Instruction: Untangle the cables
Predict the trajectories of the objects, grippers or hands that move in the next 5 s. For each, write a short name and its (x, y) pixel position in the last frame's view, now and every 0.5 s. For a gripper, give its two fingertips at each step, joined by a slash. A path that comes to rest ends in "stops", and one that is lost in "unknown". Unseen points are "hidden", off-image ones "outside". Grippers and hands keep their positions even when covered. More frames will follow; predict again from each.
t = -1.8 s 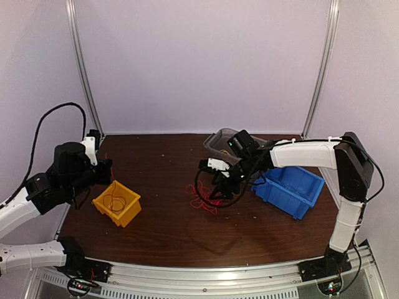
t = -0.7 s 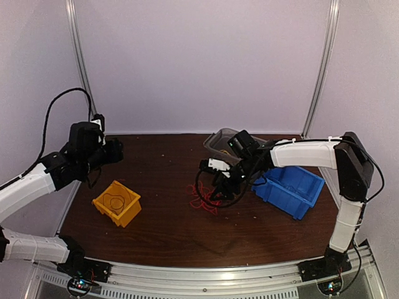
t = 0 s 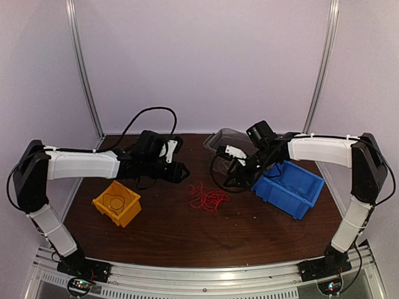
red cable: (203, 197) (203, 197) (203, 197) (195, 182) (171, 137) (141, 111) (112, 90) (79, 79) (45, 98) (90, 115) (91, 118)
left gripper: (188, 171)/(190, 174) (190, 188)/(190, 192) (190, 187)/(190, 188) (179, 158)/(179, 158) (148, 90)/(148, 90) (104, 52)/(104, 52) (61, 22)/(61, 22) (27, 1)/(27, 1) (30, 2)/(30, 2) (38, 13)/(38, 13) (47, 21)/(47, 21)
right gripper: (223, 184)/(227, 186) (218, 199)/(221, 201) (216, 202)/(219, 204) (215, 203)/(216, 204) (214, 201)/(214, 201) (210, 202)/(210, 202) (210, 202)/(210, 202) (213, 200)/(213, 200) stops

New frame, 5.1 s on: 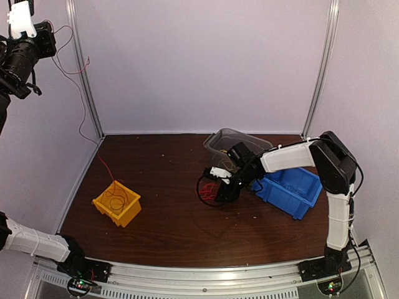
red cable: (87, 121) (103, 143) (114, 169) (106, 177) (108, 176) (95, 176) (113, 195) (117, 200) stops
left gripper: (49, 23)/(49, 23) (70, 60)/(70, 60) (83, 114)/(83, 114) (74, 129)/(74, 129) (81, 125)/(81, 125) (61, 116)/(61, 116) (100, 164)/(100, 164) (117, 191)/(117, 191) (124, 203)/(127, 205) (128, 161)/(133, 164) (174, 169)/(177, 172)
right gripper: (215, 200)/(215, 200) (215, 200)/(215, 200) (215, 200)/(215, 200) (215, 200)/(215, 200) (215, 200)/(215, 200) (220, 202)/(220, 202) (205, 192)/(211, 196) (208, 197)/(215, 200) (212, 201)/(219, 204) (218, 193)/(223, 196) (227, 185)/(232, 187)

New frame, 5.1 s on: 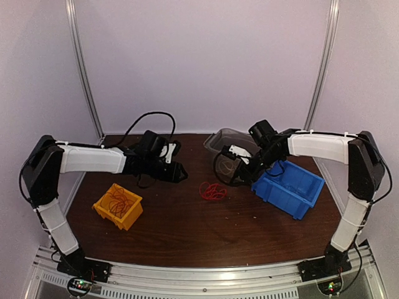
red cable: (213, 191) (213, 191) (211, 184) (210, 162) (209, 156) (208, 160) (204, 153) (208, 155) (206, 154) (206, 150) (209, 151)
left gripper: (186, 174)/(188, 176) (206, 183)/(206, 186) (205, 172)/(205, 172) (202, 150)/(202, 150) (201, 142)/(201, 143) (200, 143)/(201, 145) (180, 159)/(186, 163) (188, 175)/(196, 181) (209, 167)/(215, 171) (211, 159)/(216, 162) (218, 160)/(220, 161)
right gripper: (229, 183)/(234, 185) (231, 186)/(236, 189) (229, 185)/(234, 188) (222, 168)/(227, 172) (219, 163)/(222, 166) (218, 164)/(219, 166) (217, 149)/(217, 150) (216, 136)/(216, 136) stops

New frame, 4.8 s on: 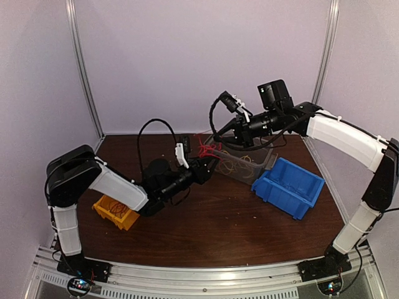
red cable: (209, 149) (210, 154) (215, 145) (214, 139) (197, 147) (153, 184) (158, 181) (159, 178) (156, 176) stops
left gripper: (214, 157)/(219, 159) (221, 163)/(221, 163) (194, 165)/(194, 165) (156, 150)/(156, 150) (125, 130)/(125, 130) (138, 130)/(138, 130) (145, 116)/(145, 116) (142, 105)/(142, 105) (137, 100)/(137, 100) (134, 96)/(134, 96) (134, 94)/(134, 94)
right gripper: (214, 138)/(214, 138) (214, 136)/(214, 136) (241, 120)/(241, 120) (261, 117)/(261, 117) (263, 129)/(262, 132) (225, 156)/(224, 167) (199, 168)/(197, 176) (184, 173)/(180, 182) (170, 176)/(167, 185) (163, 180)/(162, 188) (161, 181)/(161, 186)

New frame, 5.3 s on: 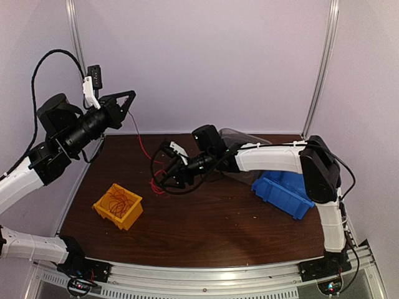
red cable: (156, 174) (162, 173) (150, 144) (137, 160) (114, 183) (112, 192) (118, 198) (120, 200) stops
left gripper: (135, 92)/(135, 92) (124, 86)/(124, 86) (60, 48)/(60, 48) (66, 56)/(66, 56) (77, 88)/(77, 88) (86, 115)/(86, 115) (109, 146)/(109, 146) (114, 170)/(114, 170) (119, 193)/(121, 194) (124, 166)/(128, 167) (129, 126)/(135, 126)
right gripper: (160, 182)/(160, 185) (173, 181)/(173, 181) (214, 167)/(214, 167) (184, 165)/(184, 165) (132, 187)/(132, 187) (140, 191)/(139, 195) (172, 171)/(169, 182) (212, 165)/(210, 175) (234, 141)/(230, 151) (264, 124)/(263, 132) (289, 113)/(293, 118)

